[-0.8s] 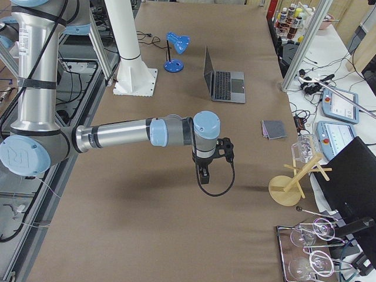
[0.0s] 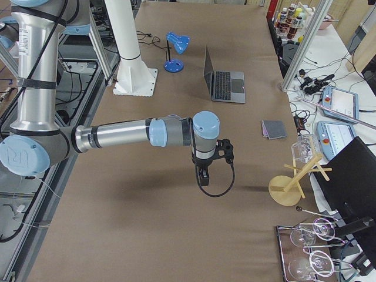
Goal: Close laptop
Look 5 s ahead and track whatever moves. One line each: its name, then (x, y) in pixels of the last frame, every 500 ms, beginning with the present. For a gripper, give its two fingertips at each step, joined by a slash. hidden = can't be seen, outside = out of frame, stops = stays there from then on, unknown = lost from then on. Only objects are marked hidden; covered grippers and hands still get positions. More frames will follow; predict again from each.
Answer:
right gripper: (204, 186)/(204, 183) (206, 181)/(205, 178) (207, 174)/(207, 172) (199, 137)/(199, 135) (192, 107)/(192, 105) (187, 86)/(187, 84) (192, 83)/(192, 81) (196, 79)/(196, 77) (202, 76)/(202, 74) (213, 74)/(213, 73) (225, 73)/(225, 71)
left gripper: outside outside outside outside outside (196, 31)/(196, 29) (198, 39)/(198, 37) (199, 47)/(199, 46) (202, 55)/(202, 53) (212, 56)/(212, 54) (222, 56)/(222, 55)

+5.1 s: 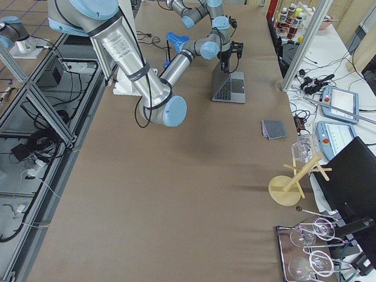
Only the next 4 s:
right gripper: (226, 73)/(226, 71) (239, 80)/(239, 78) (242, 87)/(242, 85) (241, 97)/(241, 95) (239, 108)/(240, 106) (231, 131)/(232, 129) (215, 165)/(217, 162) (206, 181)/(208, 178) (203, 181)/(205, 178)
left gripper: (223, 56)/(223, 55) (233, 66)/(233, 64) (237, 73)/(237, 72) (232, 55)/(231, 53) (224, 27)/(224, 26) (220, 14)/(220, 12) outside outside outside

